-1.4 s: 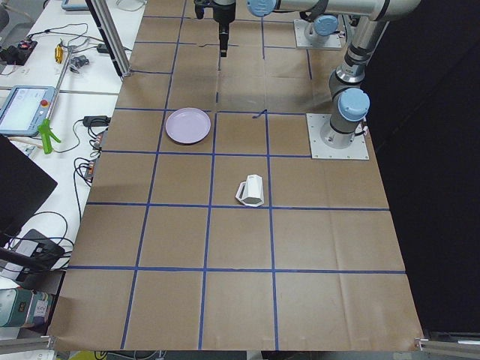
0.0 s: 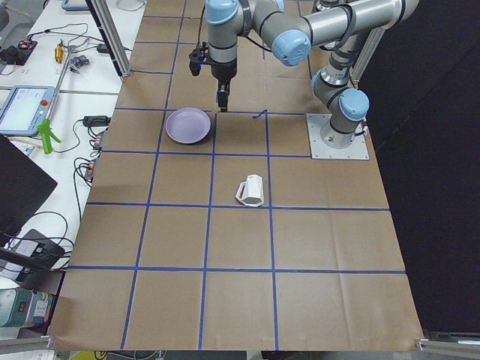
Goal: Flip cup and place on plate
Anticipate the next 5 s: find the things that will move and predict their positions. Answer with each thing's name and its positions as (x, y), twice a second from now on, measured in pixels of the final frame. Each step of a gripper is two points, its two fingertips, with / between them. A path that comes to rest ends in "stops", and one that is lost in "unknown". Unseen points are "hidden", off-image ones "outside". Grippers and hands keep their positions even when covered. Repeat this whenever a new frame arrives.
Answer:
white faceted cup: (252, 191) (252, 191) (252, 191) (252, 191) (252, 191) (252, 191) hidden hidden hidden (197, 112) (186, 114)
black robot gripper: (223, 112)/(221, 106) (227, 150)/(226, 144) (232, 187)/(232, 181) (242, 210)/(242, 203) (250, 205)/(250, 199) (252, 197)/(252, 193) (251, 187)/(251, 184) (239, 166)/(239, 163) (214, 131)/(215, 128) (196, 107)/(197, 105) (189, 106)/(190, 104)

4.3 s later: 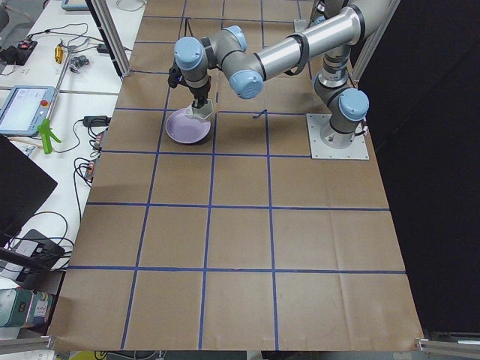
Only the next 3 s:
white faceted cup: (200, 111) (190, 113) (187, 116) stops
black robot gripper: (198, 108)/(199, 106) (191, 106)/(192, 104) (189, 108)/(190, 106) (189, 112)/(191, 109) (189, 115)/(193, 108) (198, 96)/(200, 89) (209, 73)/(209, 66)

